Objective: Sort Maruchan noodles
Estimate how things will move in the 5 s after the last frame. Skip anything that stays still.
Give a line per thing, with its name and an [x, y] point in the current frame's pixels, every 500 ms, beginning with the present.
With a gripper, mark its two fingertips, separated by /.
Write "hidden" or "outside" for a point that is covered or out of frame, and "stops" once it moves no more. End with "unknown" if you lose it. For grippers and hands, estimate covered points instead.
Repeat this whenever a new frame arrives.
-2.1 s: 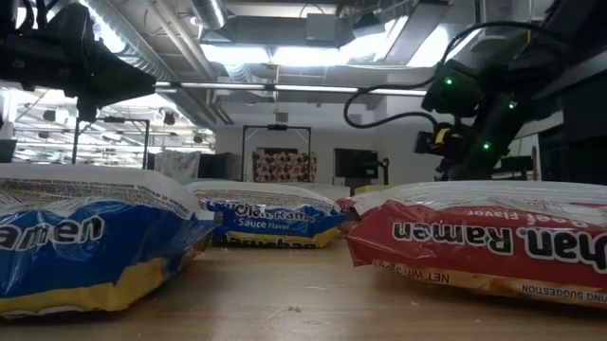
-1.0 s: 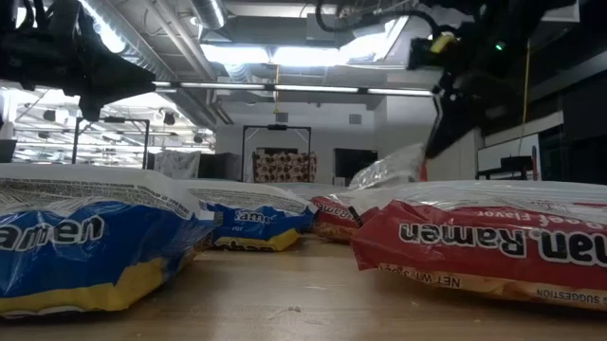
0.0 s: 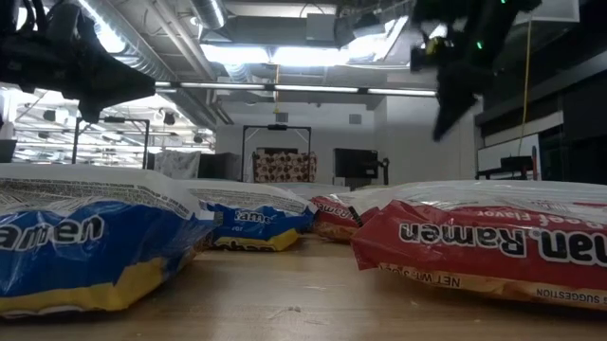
orange ramen packet: hidden hidden hidden [387, 200] [386, 199] [384, 194] [384, 178] [385, 160] [388, 149] [398, 166] [408, 176]
robot's right gripper: [438, 143]/[438, 143] [451, 193]/[448, 191] [448, 220]/[439, 216] [445, 232]/[441, 229] [441, 229]/[441, 229] [411, 187]/[411, 187] [391, 154]/[391, 154] [382, 125]/[382, 125] [392, 115]/[392, 115] [391, 130]/[391, 130] [389, 135]/[389, 135]

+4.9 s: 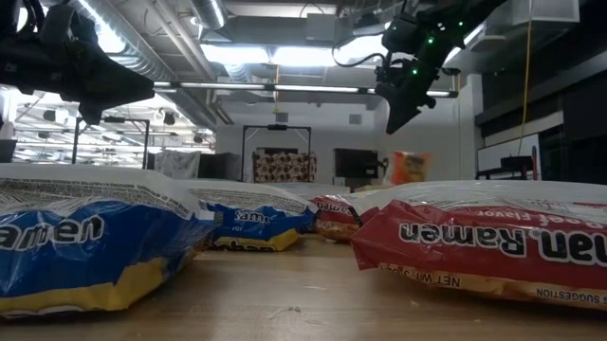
orange ramen packet: [407, 176] [411, 175] [410, 175] [398, 172] [388, 173] [380, 176] [373, 179] [371, 181] [371, 181] [373, 183] [380, 187]
robot's right gripper: [388, 135]/[388, 135] [419, 148]/[420, 147] [434, 152]/[434, 150] [407, 158]/[408, 154] [368, 145]/[371, 142] [383, 147]/[386, 145] [374, 165]/[377, 161] [346, 154]/[348, 152] [372, 172]/[373, 167] [337, 158]/[340, 155] [363, 180]/[364, 175]

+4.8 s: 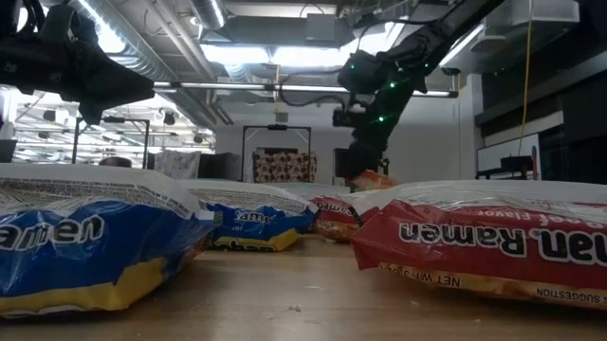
robot's right gripper: [349, 182]/[351, 177] [380, 184]/[380, 179] [364, 161]/[366, 156] [384, 179]/[385, 176] [378, 160]/[381, 157] [381, 188]/[383, 186] [377, 128]/[380, 129] [429, 74]/[426, 85] [415, 143]/[409, 160] [400, 199]/[397, 202] [401, 210]/[401, 209]

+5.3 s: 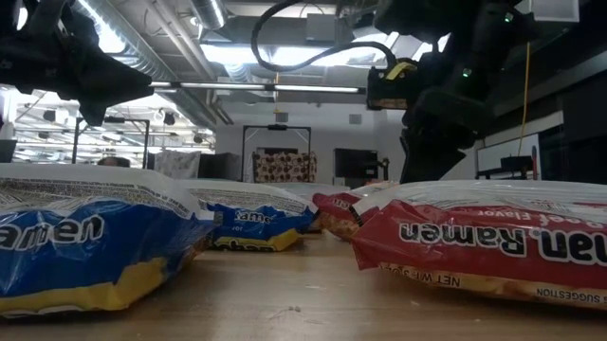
red ramen packet: [370, 210] [367, 211] [364, 212] [364, 212] [359, 212] [353, 212] [350, 180] [329, 131] [324, 131] [319, 152] [318, 164]
robot's right gripper: [403, 210]/[403, 210] [363, 152]/[363, 152] [349, 143]/[351, 146] [373, 190]/[380, 190] [384, 207]/[386, 203] [373, 232]/[374, 231] [359, 174]/[359, 174] [322, 112]/[322, 113] [324, 119]/[324, 119] [314, 139]/[314, 139] [319, 155]/[319, 155]

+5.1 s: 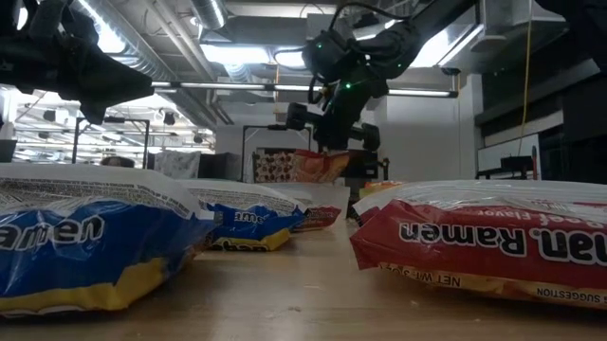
red ramen packet: [319, 166] [318, 175] [313, 174] [304, 180] [294, 186] hidden hidden hidden hidden hidden hidden
red ramen packet: [303, 214] [303, 214] [303, 214] [303, 214] [303, 214] [303, 214] [303, 214] [303, 214] [302, 212] [306, 212] [316, 215]
robot's right gripper: [319, 154]/[319, 154] [309, 165]/[314, 166] [309, 152]/[321, 153] [341, 166]/[351, 162] [299, 163]/[309, 165] [288, 144]/[297, 144] [291, 149]/[286, 153] [283, 182]/[267, 185] [279, 223]/[269, 223] [274, 223]/[274, 223] [285, 175]/[285, 175]

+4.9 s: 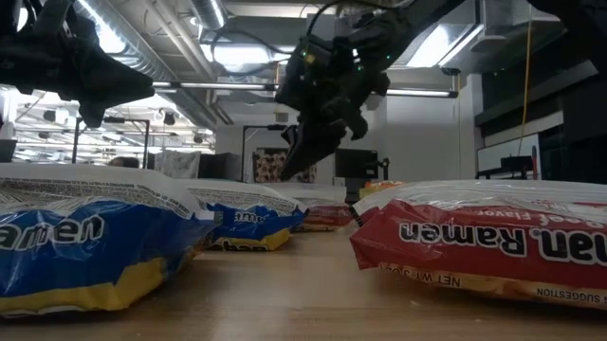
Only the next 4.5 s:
robot's right gripper: [283, 179]/[283, 179] [315, 133]/[311, 138] [342, 136]/[332, 155] [295, 161]/[286, 159] [283, 187]/[274, 184] [283, 211]/[276, 209] [286, 220]/[279, 217] [287, 226]/[286, 226] [282, 213]/[282, 213] [281, 182]/[281, 182]

